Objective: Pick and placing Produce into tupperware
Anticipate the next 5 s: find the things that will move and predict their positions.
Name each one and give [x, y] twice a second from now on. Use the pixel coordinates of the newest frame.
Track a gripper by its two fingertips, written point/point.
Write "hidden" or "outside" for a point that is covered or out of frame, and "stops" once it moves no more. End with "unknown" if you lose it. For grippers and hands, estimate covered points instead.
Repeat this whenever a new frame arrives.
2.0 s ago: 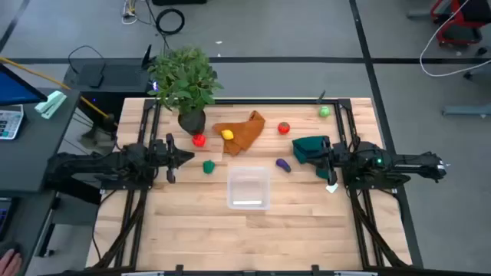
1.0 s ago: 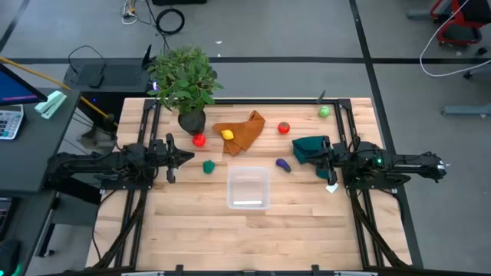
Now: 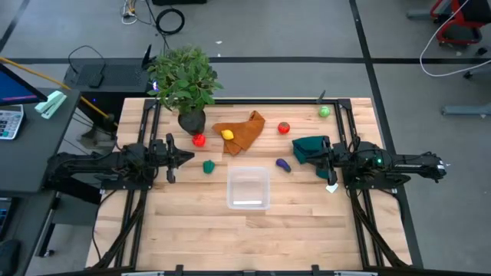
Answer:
robot's left gripper: [194, 154]/[195, 156] [194, 154]/[195, 156] [194, 154]/[194, 155] [194, 154]/[194, 156] [194, 154]/[195, 155] [195, 155]/[195, 155] [193, 151]/[193, 152] [185, 137]/[185, 137] [185, 131]/[185, 132] [190, 124]/[190, 125] [209, 118]/[209, 119]
robot's right gripper: [304, 159]/[304, 159] [304, 159]/[304, 159] [304, 159]/[304, 159] [304, 159]/[304, 159] [304, 159]/[304, 159] [304, 159]/[304, 159] [304, 158]/[304, 158] [313, 136]/[313, 136] [316, 125]/[316, 125] [318, 117]/[318, 117] [334, 114]/[334, 114]

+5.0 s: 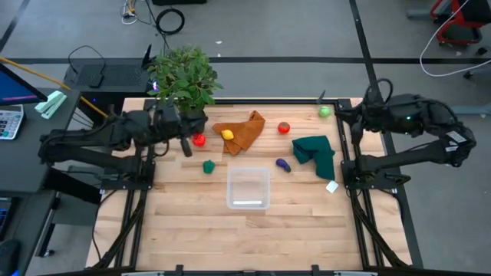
robot's left gripper: [209, 118]/[209, 119] [221, 132]/[221, 133] [221, 134]/[222, 134] [221, 134]/[221, 135] [217, 146]/[217, 148] [211, 151]/[211, 152] [206, 156]/[206, 156] [206, 172]/[207, 172] [210, 169]/[212, 170] [206, 163]/[209, 164] [205, 167]/[208, 168]
robot's right gripper: [334, 114]/[334, 114] [332, 129]/[332, 129] [333, 134]/[333, 134] [333, 141]/[333, 141] [316, 149]/[316, 149] [316, 149]/[316, 149] [316, 149]/[316, 149] [314, 149]/[314, 149] [295, 148]/[295, 144] [289, 158]/[289, 154] [289, 158]/[289, 154]

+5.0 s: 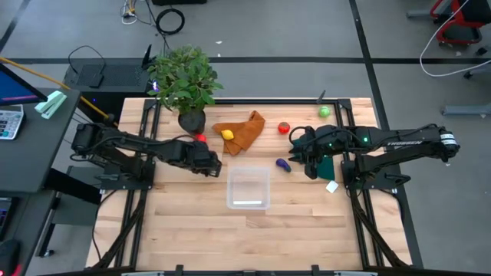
robot's left gripper: [205, 167]/[208, 168] [206, 166]/[209, 167] [201, 164]/[215, 166] [198, 164]/[214, 167] [201, 166]/[216, 168] [203, 164]/[218, 167] [204, 165]/[218, 168] [206, 165]/[217, 168] [213, 162]/[224, 165] [225, 149]/[235, 154] [243, 147]/[252, 154]
robot's right gripper: [289, 158]/[289, 154] [289, 158]/[289, 154] [289, 158]/[289, 154] [289, 158]/[289, 154] [289, 158]/[289, 154] [288, 158]/[289, 153] [288, 158]/[289, 153] [288, 158]/[289, 153] [288, 158]/[289, 153] [289, 158]/[290, 154] [301, 156]/[302, 151]

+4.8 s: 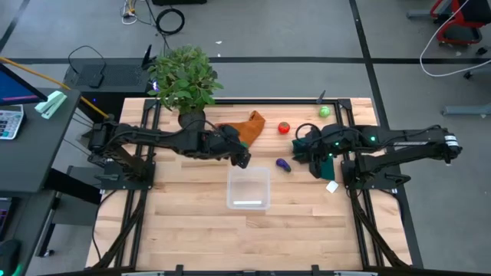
green toy bell pepper: [242, 146] [256, 159] [262, 179] [258, 191] [252, 188] [253, 188] stops
robot's left gripper: [238, 144]/[248, 151] [255, 156]/[263, 164] [261, 175]/[268, 185] [256, 186]/[262, 197] [249, 182]/[256, 192] [248, 179]/[256, 188] [247, 178]/[257, 188] [247, 169]/[257, 179] [230, 154]/[240, 161] [212, 155]/[221, 160] [194, 149]/[205, 151]
robot's right gripper: [294, 157]/[294, 153] [313, 155]/[313, 150] [318, 158]/[318, 154] [313, 161]/[312, 158] [310, 172]/[310, 168] [308, 178]/[308, 174] [308, 179]/[308, 175] [307, 177]/[307, 173] [306, 174]/[307, 169] [300, 168]/[300, 163] [292, 171]/[293, 166]

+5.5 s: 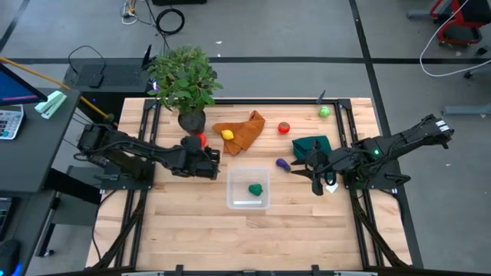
robot's left gripper: [199, 144]/[209, 146] [192, 139]/[204, 139] [188, 142]/[205, 140] [192, 142]/[210, 140] stops

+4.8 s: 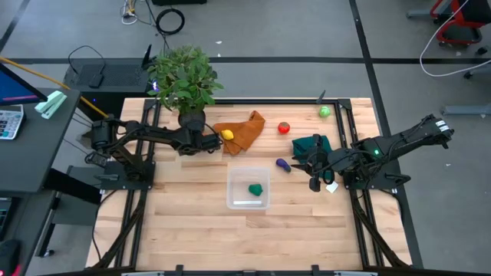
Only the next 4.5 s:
red toy bell pepper: hidden hidden hidden [201, 140] [201, 140] [202, 140] [202, 140] [206, 142] [213, 143] [233, 146]
robot's left gripper: [192, 141]/[207, 140] [195, 145]/[208, 145] [198, 145]/[207, 145] [196, 145]/[208, 145] [194, 139]/[209, 139] [195, 139]/[208, 139] [195, 139]/[208, 139] [199, 143]/[211, 143] [209, 144]/[221, 146] [229, 144]/[240, 150]

